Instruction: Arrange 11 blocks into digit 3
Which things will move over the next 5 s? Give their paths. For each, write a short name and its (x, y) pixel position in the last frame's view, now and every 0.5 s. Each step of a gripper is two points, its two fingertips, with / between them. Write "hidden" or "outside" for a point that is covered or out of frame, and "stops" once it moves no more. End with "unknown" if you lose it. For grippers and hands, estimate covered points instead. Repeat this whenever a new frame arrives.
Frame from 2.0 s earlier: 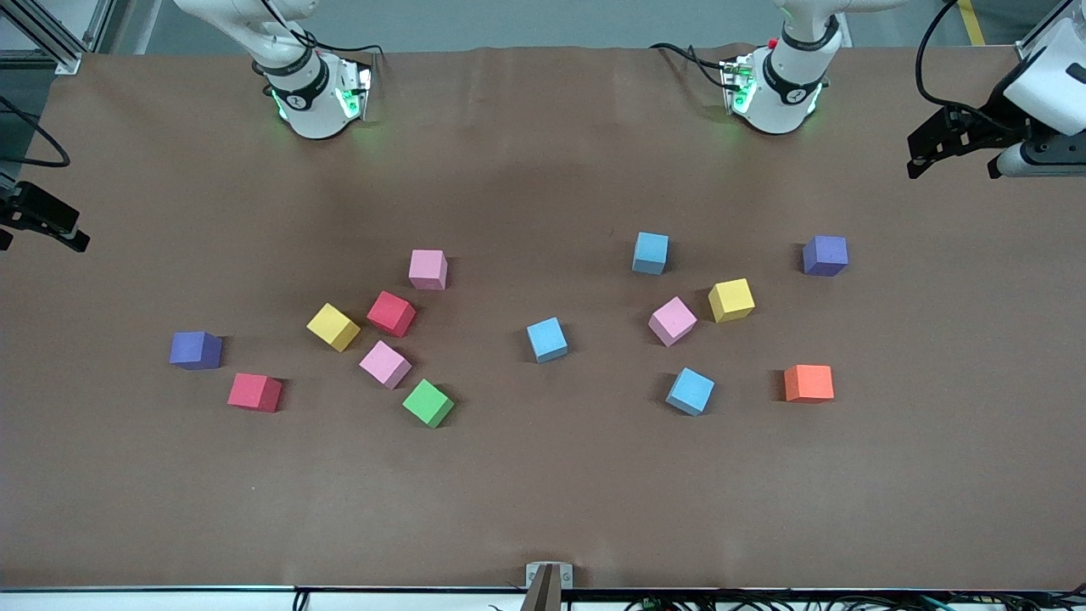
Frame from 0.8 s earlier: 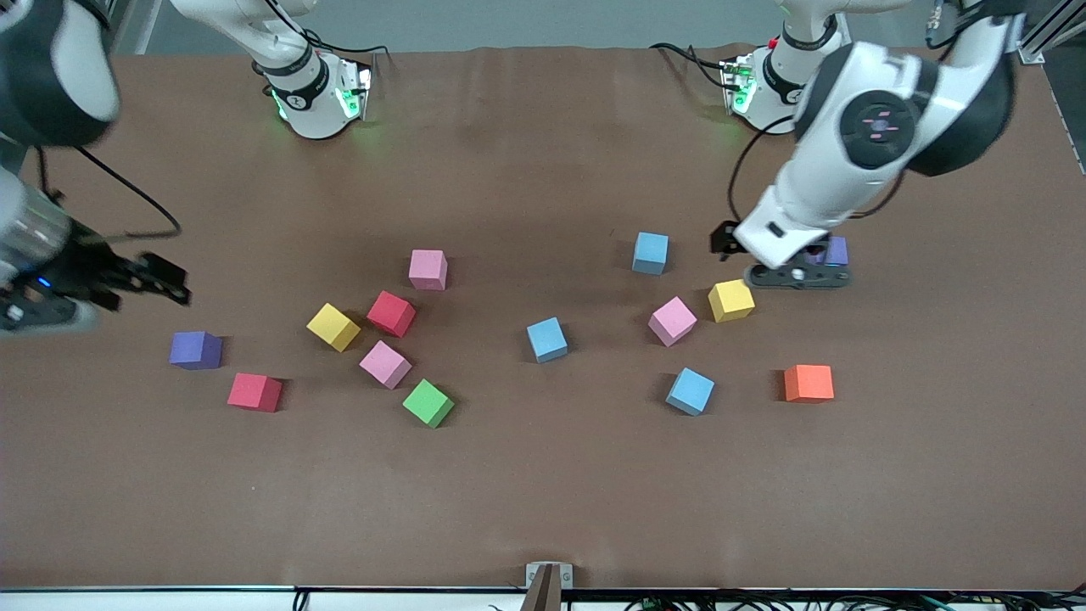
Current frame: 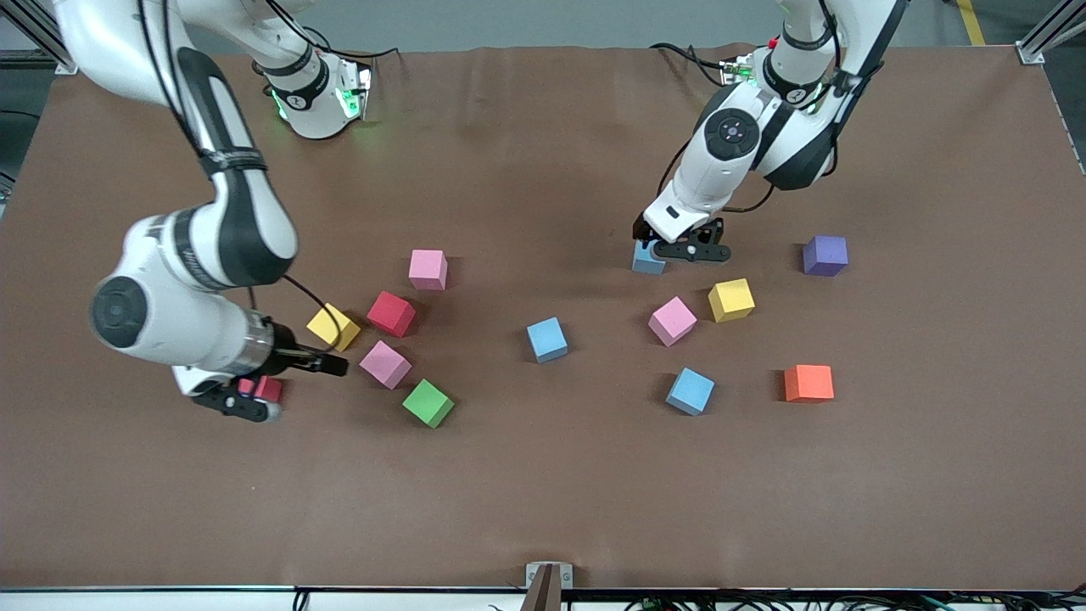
light blue cube: (650, 253) (648, 254) (635, 255) (568, 227) (554, 224) (547, 226) (546, 226) hidden (546, 226) stops
green cube: (428, 404) (428, 404) (428, 404) (429, 401) (429, 399) (429, 399) (432, 392) (435, 373) (430, 354) (425, 339) (435, 293)
robot's left gripper: (644, 246)/(689, 249) (631, 249)/(674, 249) (626, 251)/(651, 251) (557, 223)/(581, 223) (541, 219)/(564, 219) (535, 222)/(559, 221) (525, 237)/(567, 233) (542, 308)/(587, 295) (542, 352)/(584, 335) (535, 360)/(575, 342) (536, 356)/(562, 340)
robot's right gripper: (301, 356)/(346, 368) (364, 356)/(402, 384) (380, 383)/(412, 416) (403, 389)/(433, 422) (408, 393)/(435, 422) (411, 394)/(435, 421) (415, 400)/(433, 418) (421, 367)/(443, 386) (411, 356)/(434, 376) (414, 338)/(433, 362) (402, 282)/(419, 309)

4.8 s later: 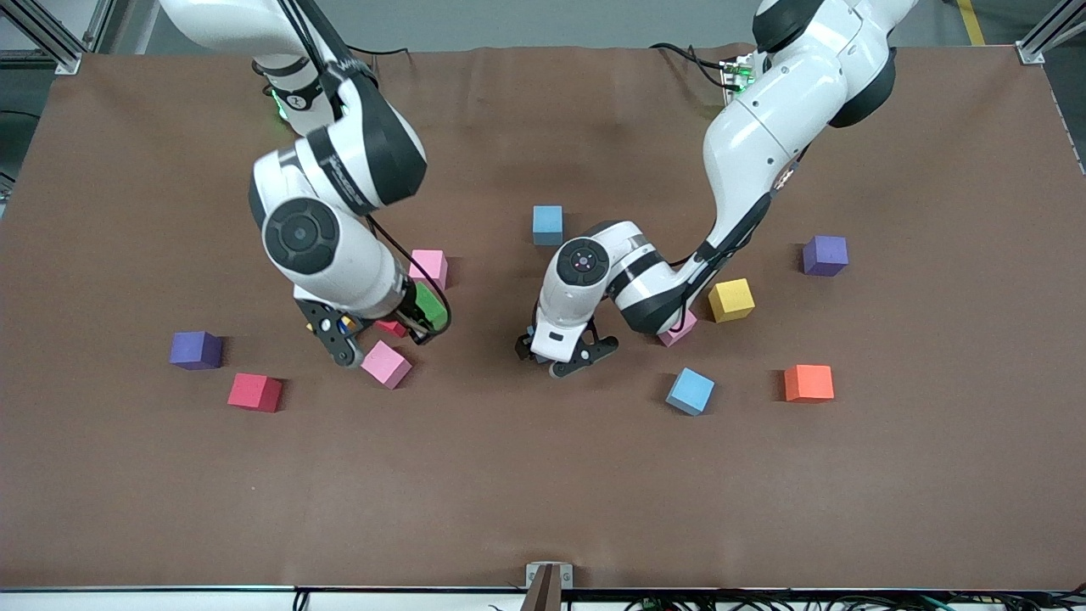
green cube: (424, 307) (457, 265) (473, 249) (485, 241) (497, 235) (505, 235) (510, 233) (512, 230) stops
light blue cube: hidden (574, 336) (589, 309) (598, 276) (594, 255) (588, 245) (584, 240) (582, 233) (580, 227) stops
robot's left gripper: (531, 356)/(566, 338) (552, 356)/(568, 338) (607, 324)/(611, 300) (602, 287)/(600, 264) (602, 268)/(600, 245) (595, 260)/(592, 237) (590, 253)/(588, 231) (589, 247)/(586, 225) (587, 240)/(585, 218) stops
robot's right gripper: (407, 300)/(426, 326) (439, 250)/(450, 277) (462, 240)/(466, 265) (478, 227)/(478, 252) (489, 221)/(487, 244) (500, 225)/(497, 248) (506, 222)/(502, 244) (510, 217)/(506, 239) stops

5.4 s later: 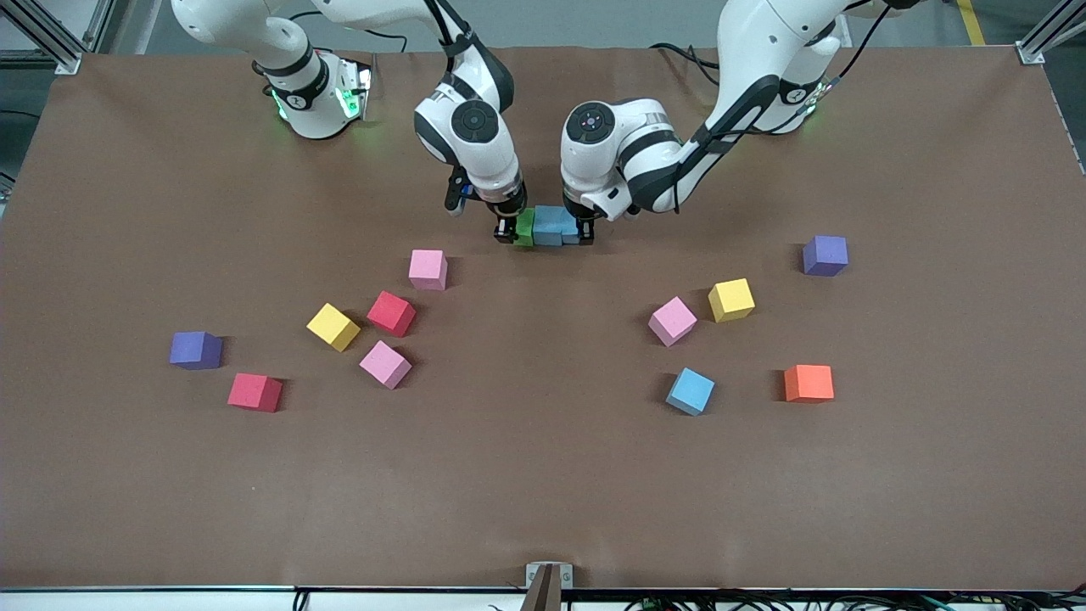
robot's left gripper: (582, 239)/(580, 217) (582, 239)/(580, 217) (578, 249)/(574, 211) (578, 250)/(574, 211) (583, 249)/(578, 209) (625, 288)/(619, 243) (671, 337)/(688, 291) (664, 332)/(700, 300) (663, 339)/(697, 310) (659, 338)/(691, 311) (659, 344)/(678, 326)
robot's right gripper: (517, 215)/(513, 237) (518, 208)/(512, 241) (522, 207)/(516, 244) (520, 196)/(513, 235) (517, 202)/(508, 243) (455, 248)/(458, 291) (370, 310)/(384, 353) (349, 343)/(373, 379) (344, 349)/(377, 376) (350, 358)/(384, 384) (364, 356)/(400, 381)

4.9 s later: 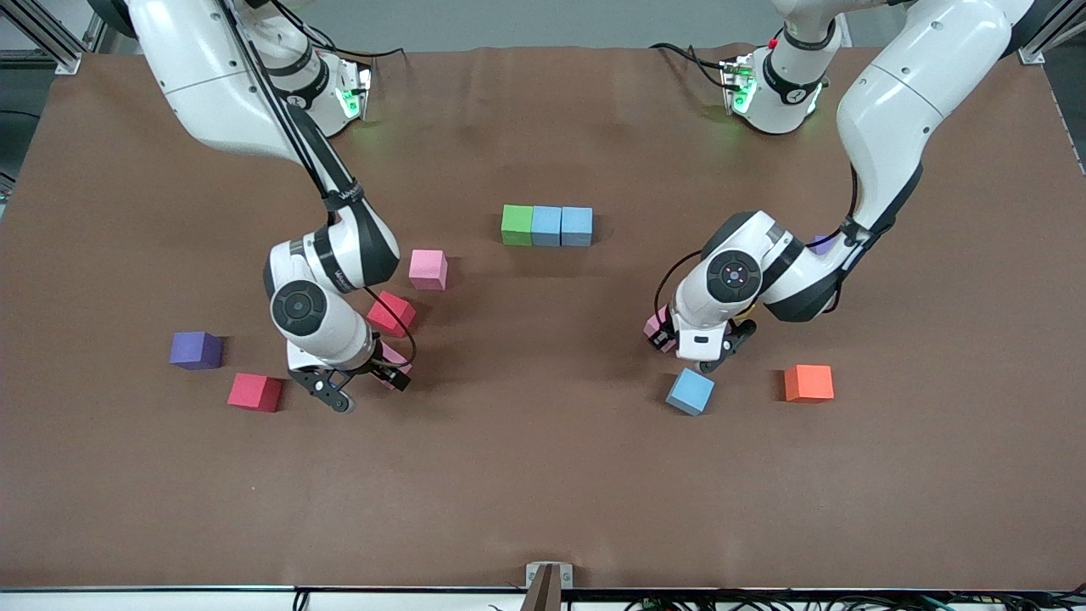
pink cube: (385, 365) (385, 365) (395, 370) (410, 379) (475, 334) (506, 291) (509, 266) (511, 261) (511, 259) stops
pink cube: (669, 326) (668, 352) (683, 358) (694, 361) (701, 363) (700, 361) (697, 358) (691, 355) stops
robot's left gripper: (659, 340)/(679, 322) (660, 364)/(678, 346) (678, 370)/(699, 354) (690, 372)/(712, 355) (697, 375)/(719, 358) (696, 373)/(719, 356) (692, 371)/(715, 354) (686, 368)/(709, 351) stops
robot's right gripper: (362, 356)/(398, 382) (365, 356)/(399, 380) (372, 363)/(394, 379) (386, 378)/(409, 391) (467, 333)/(494, 336) (495, 294)/(520, 294) (493, 272)/(518, 272) (499, 271)/(525, 271) (500, 266)/(526, 265) stops

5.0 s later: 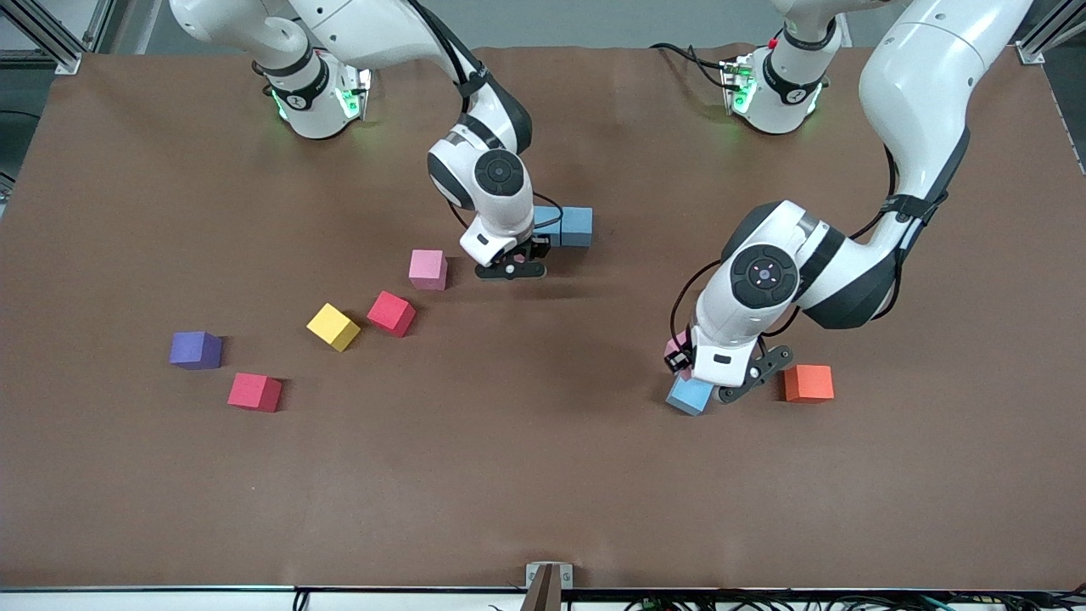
pink cube: (687, 353) (685, 353) (677, 352) (665, 352) stops
robot's left gripper: (681, 365)/(704, 349) (679, 364)/(702, 348) (673, 362)/(696, 345) (656, 363)/(677, 346) stops
robot's right gripper: (503, 261)/(528, 260) (503, 259)/(528, 258) (503, 258)/(528, 258) (502, 257)/(527, 257) (501, 256)/(527, 255) (494, 254)/(536, 253) (483, 263)/(530, 266) (407, 280)/(454, 289) (400, 273)/(446, 272) stops

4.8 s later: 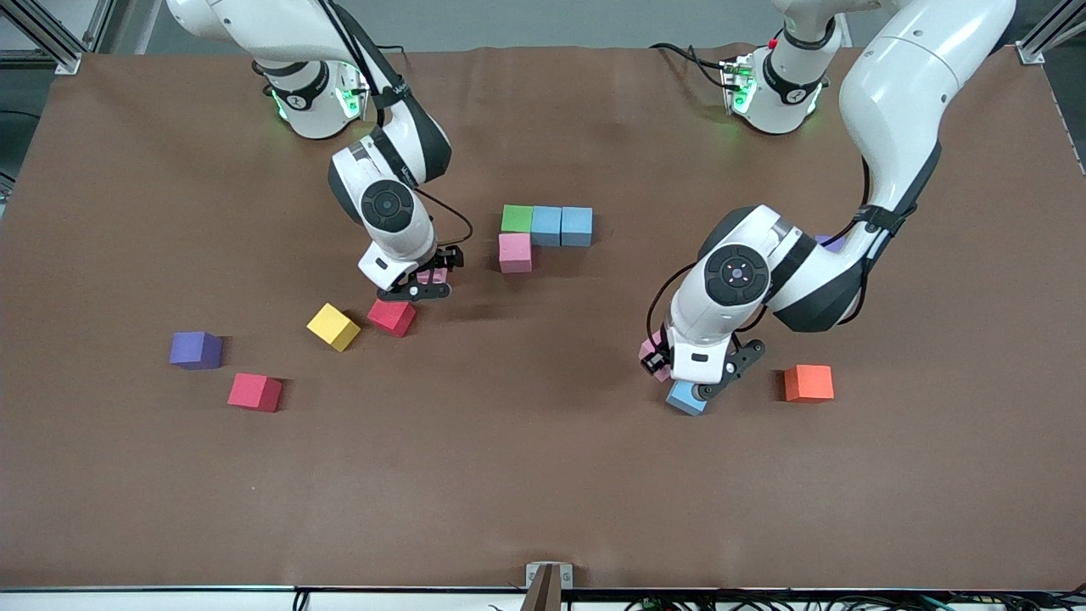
pink cube: (428, 270) (428, 270) (428, 270) (428, 270) (432, 287) (448, 320) (487, 330) (508, 312) (517, 300) stops
robot's right gripper: (403, 269)/(447, 267) (404, 270)/(447, 267) (405, 270)/(446, 267) (411, 270)/(441, 268) (416, 283)/(441, 281) (427, 313)/(454, 312) (470, 325)/(496, 322) (505, 299)/(530, 297) (502, 293)/(527, 291) stops

